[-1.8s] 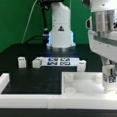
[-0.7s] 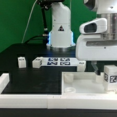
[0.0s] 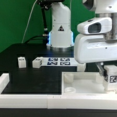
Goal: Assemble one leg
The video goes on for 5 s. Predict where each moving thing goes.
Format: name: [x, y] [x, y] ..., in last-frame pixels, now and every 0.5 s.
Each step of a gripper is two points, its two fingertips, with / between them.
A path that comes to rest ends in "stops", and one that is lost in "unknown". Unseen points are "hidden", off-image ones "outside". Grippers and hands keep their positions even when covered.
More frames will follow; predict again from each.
robot gripper: [105, 76]/[116, 75] [104, 75]/[116, 75] [104, 74]/[116, 77] [104, 73]/[116, 79] [102, 74]/[116, 79] [101, 76]/[116, 77] [99, 79]/[116, 76] [101, 79]/[116, 76] [103, 78]/[116, 77] [102, 76]/[114, 79] [103, 75]/[112, 81]

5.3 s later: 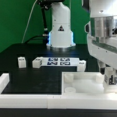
robot gripper: [103, 74]/[113, 82] [99, 76]/[116, 80] [98, 78]/[116, 78] [102, 79]/[116, 77] [104, 78]/[116, 78] [105, 77]/[113, 79] [106, 77]/[111, 81] [104, 75]/[113, 83] [100, 75]/[116, 82] [96, 78]/[116, 80] [96, 79]/[116, 79]

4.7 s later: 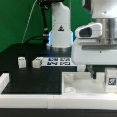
white table leg with tags: [111, 80] [111, 80] [110, 80] [110, 80] [110, 80] [111, 81] [111, 81] [111, 81] [111, 81] [110, 81] [108, 81]
robot gripper: [95, 79]/[116, 79] [97, 80]/[116, 78] [100, 80]/[116, 79] [102, 78]/[116, 79] [105, 78]/[115, 81] [107, 78]/[113, 82] [104, 76]/[115, 83] [100, 77]/[116, 81] [97, 79]/[116, 79] [98, 80]/[116, 78] [101, 79]/[116, 79]

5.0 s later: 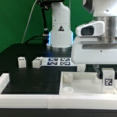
white table leg with tags: [108, 81] [110, 81] [110, 81] [111, 81] [111, 81] [111, 81] [111, 81] [110, 81] [107, 81] [100, 80] [97, 80]
white square tabletop: [88, 86] [89, 86] [90, 86] [90, 86] [90, 86] [90, 86] [90, 86] [89, 86] [87, 85] [82, 82] [79, 82]
robot gripper: [101, 79]/[116, 79] [103, 77]/[115, 81] [107, 77]/[112, 82] [110, 77]/[110, 83] [106, 76]/[114, 84] [102, 76]/[116, 82] [99, 77]/[116, 80] [97, 78]/[116, 79] [98, 78]/[114, 80] [93, 76]/[106, 80] [87, 74]/[103, 82]

